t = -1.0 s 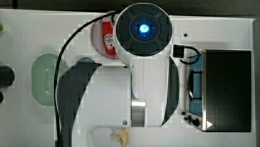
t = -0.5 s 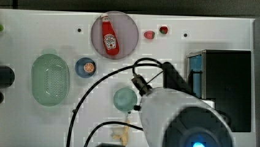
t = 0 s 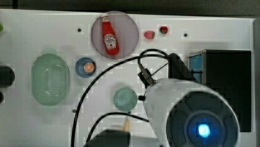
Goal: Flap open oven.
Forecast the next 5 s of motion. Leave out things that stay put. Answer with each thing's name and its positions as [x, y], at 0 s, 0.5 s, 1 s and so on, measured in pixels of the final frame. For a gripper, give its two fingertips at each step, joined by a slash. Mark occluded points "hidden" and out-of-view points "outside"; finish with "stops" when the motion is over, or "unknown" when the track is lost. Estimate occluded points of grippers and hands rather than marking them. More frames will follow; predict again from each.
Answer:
blue oven door with black handle: [195, 84] [195, 84] [195, 84] [195, 84] [195, 84] [195, 84] [195, 84] [191, 84] [183, 84] [174, 84] [173, 84]
gripper: [161, 100]/[148, 82] [156, 99]/[150, 92] [182, 93]/[175, 88] [209, 93]/[201, 91] [207, 90]/[200, 89] [203, 90]/[196, 89] [202, 88]/[195, 88] [195, 87]/[188, 87] [181, 85]/[175, 85] [162, 85]/[157, 86] [158, 87]/[153, 88]

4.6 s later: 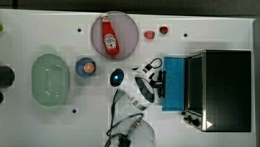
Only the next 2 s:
gripper: [160, 86]/[156, 87] [158, 87]/[153, 87] [149, 77]/[144, 74] [143, 77]/[138, 71] [149, 84]/[142, 77]

